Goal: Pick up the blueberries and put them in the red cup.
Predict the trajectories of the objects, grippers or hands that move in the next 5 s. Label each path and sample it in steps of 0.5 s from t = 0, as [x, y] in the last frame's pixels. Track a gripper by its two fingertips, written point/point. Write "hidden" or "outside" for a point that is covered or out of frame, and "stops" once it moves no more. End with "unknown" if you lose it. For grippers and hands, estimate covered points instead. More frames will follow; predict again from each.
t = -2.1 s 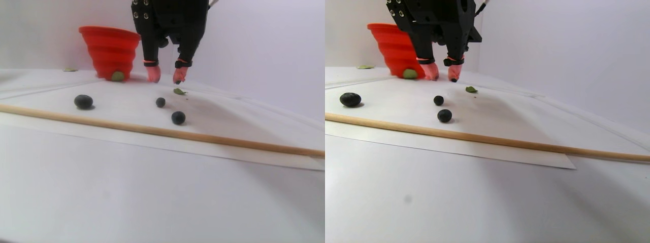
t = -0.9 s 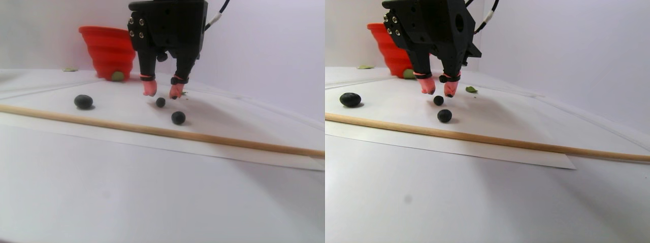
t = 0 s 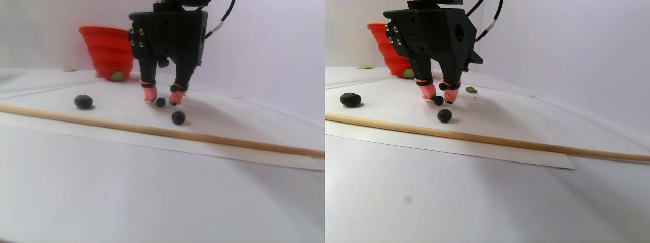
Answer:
small blueberry: [160, 102] [160, 102] [160, 102] [160, 103] [161, 103] [162, 102] [159, 92] [152, 74] [138, 57] [127, 44] [118, 32]
black gripper with pink fingertips: [152, 101]/[174, 103] [153, 101]/[173, 103] [151, 104]/[170, 106] [151, 104]/[170, 106] [153, 104]/[169, 106] [154, 104]/[171, 104] [151, 94]/[168, 94] [143, 77]/[160, 77] [130, 59]/[146, 60] [119, 46]/[135, 47] [111, 33]/[127, 34]

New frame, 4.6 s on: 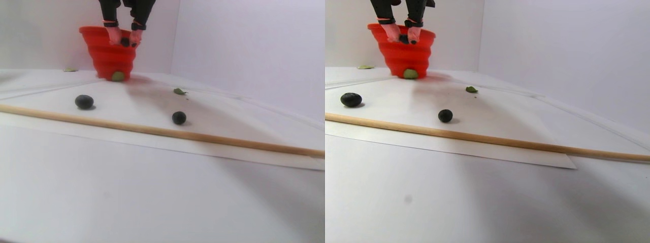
small blueberry: [125, 42] [116, 30] [113, 23] [109, 20] hidden hidden hidden hidden hidden hidden hidden
black gripper with pink fingertips: [117, 44]/[133, 45] [109, 31]/[125, 32] [104, 24]/[121, 25] [101, 21]/[117, 22] [96, 18]/[114, 20] [91, 16]/[110, 18] [85, 13]/[106, 16] [78, 11]/[100, 15] [79, 9]/[103, 13] [80, 13]/[108, 17] [79, 25]/[111, 28]

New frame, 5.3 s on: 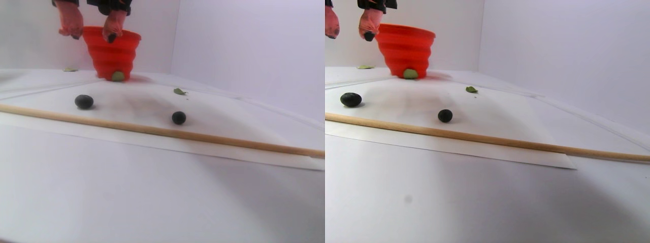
large oval blueberry: [84, 102] [84, 102] [84, 102] [84, 102] [84, 102] [84, 102] [84, 102] [84, 102] [86, 102] [87, 94] [87, 81]
black gripper with pink fingertips: [75, 36]/[111, 39] [83, 66]/[121, 67] [78, 83]/[115, 82] [74, 95]/[111, 93] [72, 100]/[108, 97] [69, 104]/[105, 101] [67, 107]/[101, 103] [67, 107]/[97, 103] [70, 108]/[100, 104] [72, 100]/[101, 97] [73, 86]/[102, 84]

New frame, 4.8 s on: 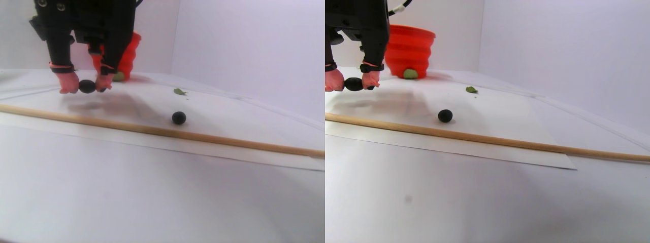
large oval blueberry: [87, 86] [87, 73] [90, 57] [92, 41] [94, 29] [94, 22] [96, 18] [100, 18] hidden hidden hidden
black gripper with pink fingertips: [73, 91]/[102, 89] [73, 78]/[103, 77] [77, 61]/[103, 61] [80, 44]/[104, 44] [82, 32]/[105, 32] [83, 25]/[105, 26] [85, 21]/[106, 22] [90, 21]/[110, 22] [95, 21]/[115, 22] [99, 24]/[119, 24] [110, 15]/[131, 15]

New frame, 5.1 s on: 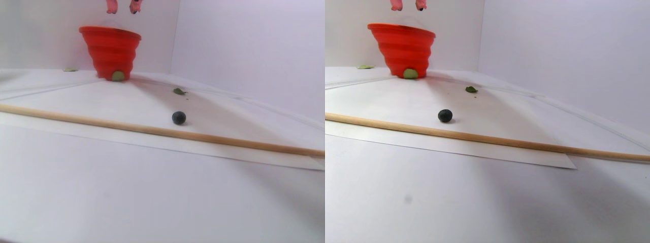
black gripper with pink fingertips: [113, 12]/[134, 13] [134, 13]/[154, 11] [154, 16]/[177, 12] [163, 23]/[189, 18] [171, 30]/[202, 24] [173, 45]/[205, 39] [178, 65]/[209, 60] [178, 84]/[210, 80] [172, 97]/[203, 93] [169, 103]/[200, 100] [165, 108]/[196, 105]

